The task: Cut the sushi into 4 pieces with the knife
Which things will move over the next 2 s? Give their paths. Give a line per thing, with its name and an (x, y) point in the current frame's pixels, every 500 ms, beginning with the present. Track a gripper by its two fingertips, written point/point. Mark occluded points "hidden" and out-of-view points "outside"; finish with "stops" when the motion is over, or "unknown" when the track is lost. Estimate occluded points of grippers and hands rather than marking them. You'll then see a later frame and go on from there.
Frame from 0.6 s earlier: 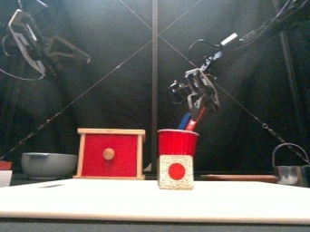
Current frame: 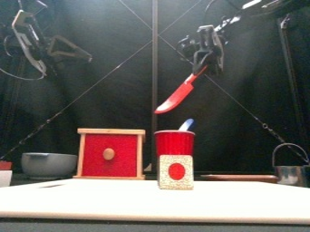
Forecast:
red plastic knife: (181, 93) (174, 63) (168, 73) (161, 86) (161, 86)
robot's left gripper: (89, 58)/(89, 58) (92, 48)/(88, 33) (106, 60)/(100, 43) (133, 84)/(130, 72) (139, 90)/(137, 81)
robot's right gripper: (194, 74)/(195, 76) (200, 48)/(200, 50) (204, 61)/(204, 62) (198, 72)/(198, 72) (199, 71)/(198, 72)

